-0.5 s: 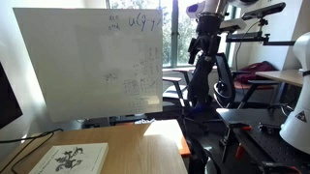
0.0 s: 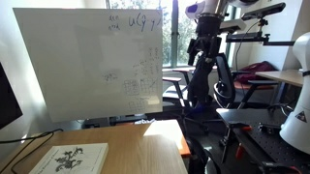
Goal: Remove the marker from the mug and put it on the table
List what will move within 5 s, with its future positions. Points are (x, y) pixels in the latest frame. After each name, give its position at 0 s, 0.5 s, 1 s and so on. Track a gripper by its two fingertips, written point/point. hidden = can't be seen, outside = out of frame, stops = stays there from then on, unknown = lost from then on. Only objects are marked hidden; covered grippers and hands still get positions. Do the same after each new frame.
gripper: (190, 65)/(203, 69) (175, 94)/(198, 104) (146, 140)/(163, 164) (143, 143)/(161, 168) (149, 144)/outside (151, 172)/outside outside outside outside outside outside

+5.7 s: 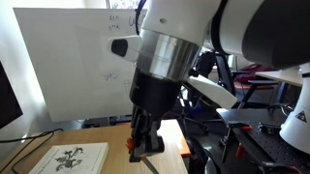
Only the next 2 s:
gripper: (132, 153)/(133, 159) outside outside outside outside

